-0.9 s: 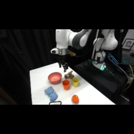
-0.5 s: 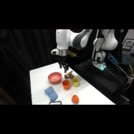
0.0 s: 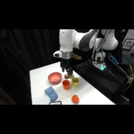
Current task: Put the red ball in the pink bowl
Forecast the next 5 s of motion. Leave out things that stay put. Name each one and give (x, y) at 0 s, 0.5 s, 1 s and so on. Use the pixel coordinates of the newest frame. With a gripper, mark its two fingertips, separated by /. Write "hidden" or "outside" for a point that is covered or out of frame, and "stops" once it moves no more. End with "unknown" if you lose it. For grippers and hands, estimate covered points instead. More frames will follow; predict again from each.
red ball with yellow dots: (75, 99) (75, 99) (75, 99) (75, 99) (75, 99) (75, 99) (74, 99) (74, 99) (74, 97) (73, 93) (70, 86)
black robot gripper: (63, 72)/(68, 77) (67, 78)/(74, 85) (71, 84)/(79, 91) (74, 89)/(82, 97) (74, 93)/(82, 100) (73, 95)/(80, 102) (73, 97)/(77, 101) (74, 98)/(76, 100) (74, 96)/(76, 98) (73, 91)/(75, 93) (70, 85)/(72, 87)

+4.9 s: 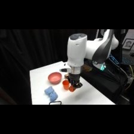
red ball with yellow dots: (72, 88) (64, 80) (57, 72) (55, 72) (54, 72) (52, 72) (53, 74) (55, 79) stops
black robot gripper: (72, 87)/(74, 89) (63, 79)/(65, 82) (56, 72)/(58, 74) (55, 72)/(56, 74) (53, 71)/(54, 73) (52, 71)/(53, 73) (53, 73)/(54, 75) (54, 75)/(55, 77) (53, 71)/(55, 75) (52, 68)/(54, 71) (51, 65)/(53, 69)

